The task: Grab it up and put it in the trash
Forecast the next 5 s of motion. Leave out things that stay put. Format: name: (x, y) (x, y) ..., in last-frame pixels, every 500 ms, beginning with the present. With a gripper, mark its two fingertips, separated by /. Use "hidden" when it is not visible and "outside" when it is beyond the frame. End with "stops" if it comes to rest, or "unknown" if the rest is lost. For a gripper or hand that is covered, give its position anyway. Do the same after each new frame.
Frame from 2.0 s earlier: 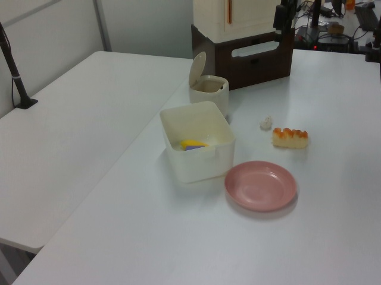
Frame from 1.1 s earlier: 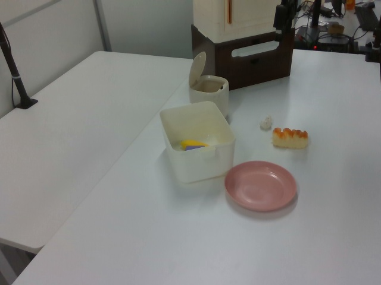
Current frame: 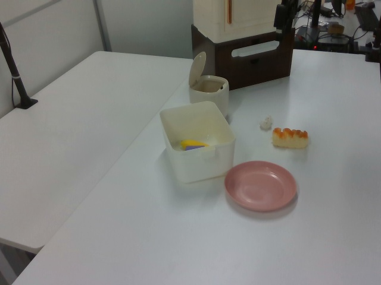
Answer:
gripper: (287, 32)/(279, 40) (287, 32)/(279, 41) (287, 31)/(279, 40) (287, 31)/(279, 39) (288, 33)/(280, 42) (281, 63)/(274, 75) (269, 97)/(256, 111) (277, 105)/(265, 120) (279, 111)/(267, 127) (274, 117)/(265, 130) (269, 122)/(267, 124)

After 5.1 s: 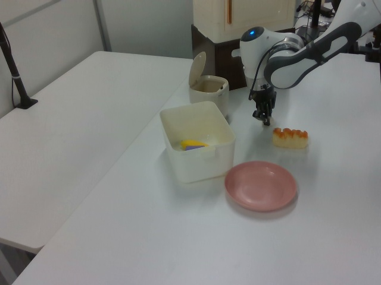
crumpled white paper ball: (267, 122) (254, 93) (233, 55) (220, 65) (215, 74) hidden hidden hidden hidden hidden hidden
gripper: (269, 121)/(267, 124) (256, 92)/(254, 95) (233, 55)/(230, 56) (221, 69)/(218, 70) (214, 74)/(211, 75) (216, 75)/(208, 78) (223, 67)/(203, 74) (249, 48)/(236, 60) (270, 31)/(261, 42) (282, 24)/(273, 32) (285, 34)/(275, 43)

